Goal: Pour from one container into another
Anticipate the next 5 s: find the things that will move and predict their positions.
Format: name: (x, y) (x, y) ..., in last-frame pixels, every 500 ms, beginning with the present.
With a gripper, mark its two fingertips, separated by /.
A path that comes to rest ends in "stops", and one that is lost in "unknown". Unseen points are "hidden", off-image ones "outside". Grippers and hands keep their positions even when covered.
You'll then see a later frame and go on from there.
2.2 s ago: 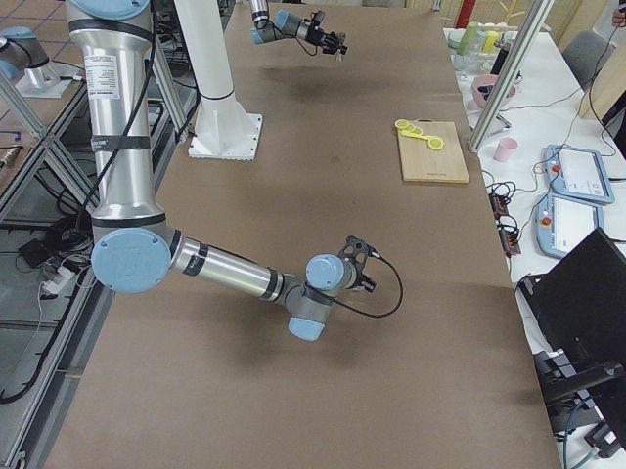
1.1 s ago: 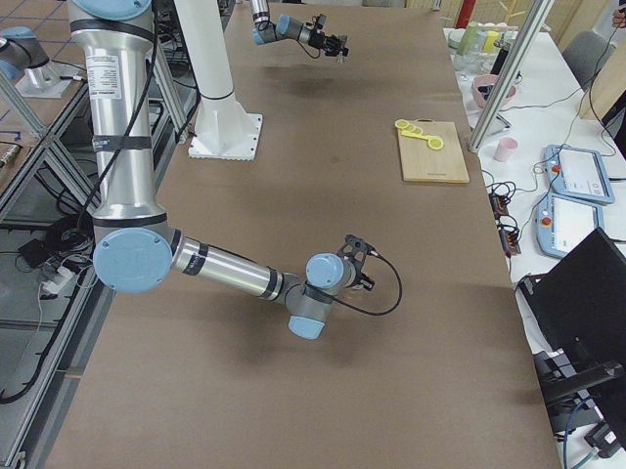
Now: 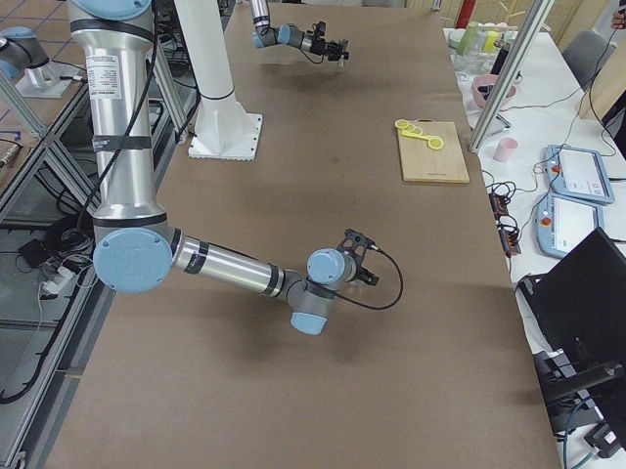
robot's left gripper: (350, 58)/(350, 60) (350, 60)/(350, 63) (350, 61)/(350, 64) (350, 63)/(350, 66) (350, 64)/(350, 66) (350, 64)/(350, 66) (350, 64)/(350, 67) (348, 60)/(348, 70) (348, 59)/(347, 70) (347, 51)/(346, 62) (346, 44)/(345, 54)
robot's right gripper: (347, 263)/(371, 276) (341, 263)/(365, 278) (335, 284)/(357, 304) (332, 305)/(349, 333) (342, 315)/(348, 349) (334, 307)/(332, 341) (307, 303)/(306, 337) (301, 307)/(299, 341) (305, 323)/(303, 358) (314, 324)/(312, 361) (325, 322)/(325, 358)

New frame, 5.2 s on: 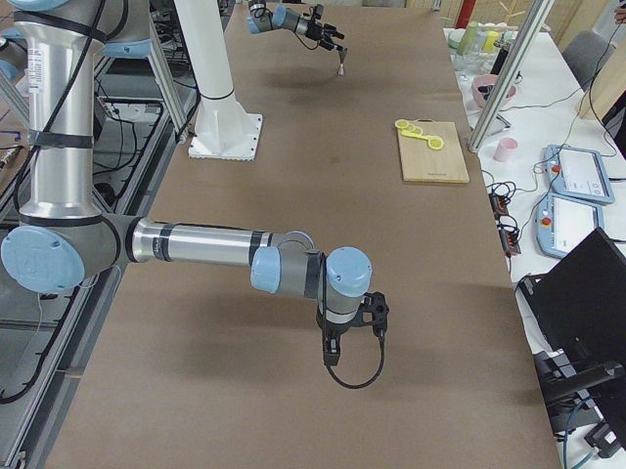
robot's left gripper: (346, 41)/(344, 52) (350, 35)/(346, 46) (356, 39)/(349, 47) (367, 38)/(358, 48) (372, 43)/(362, 51) (372, 38)/(366, 47) (376, 27)/(369, 38) (378, 16)/(373, 27) (368, 5)/(364, 13) outside/(351, 5) outside/(342, 1)

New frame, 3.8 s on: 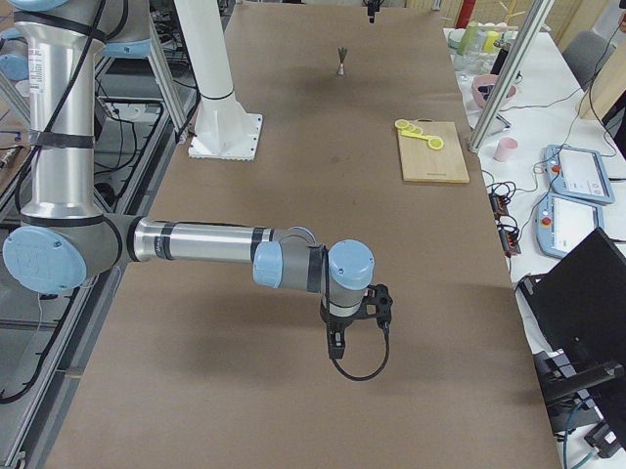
robot's left gripper: (373, 9)/(369, 18) outside/(354, 6) outside/(344, 3) outside stops

